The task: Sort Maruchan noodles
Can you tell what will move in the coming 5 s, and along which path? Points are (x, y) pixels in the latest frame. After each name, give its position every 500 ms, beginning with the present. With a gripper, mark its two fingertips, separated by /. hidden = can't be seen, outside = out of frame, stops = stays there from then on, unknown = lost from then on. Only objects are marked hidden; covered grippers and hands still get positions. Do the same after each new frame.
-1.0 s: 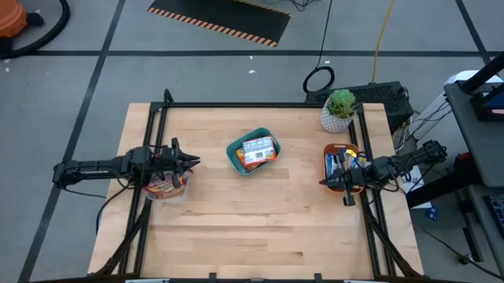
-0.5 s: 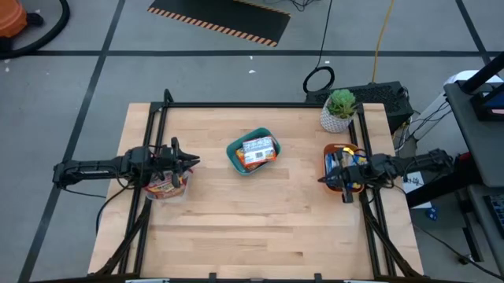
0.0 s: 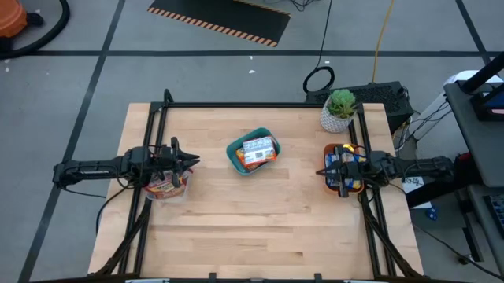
robot's left gripper: (200, 158)/(200, 161) (200, 159)/(200, 162) (200, 160)/(200, 163) (198, 164)/(198, 168) (198, 165)/(197, 169) (197, 170)/(196, 174) (200, 168)/(199, 172) (197, 162)/(198, 163) stops

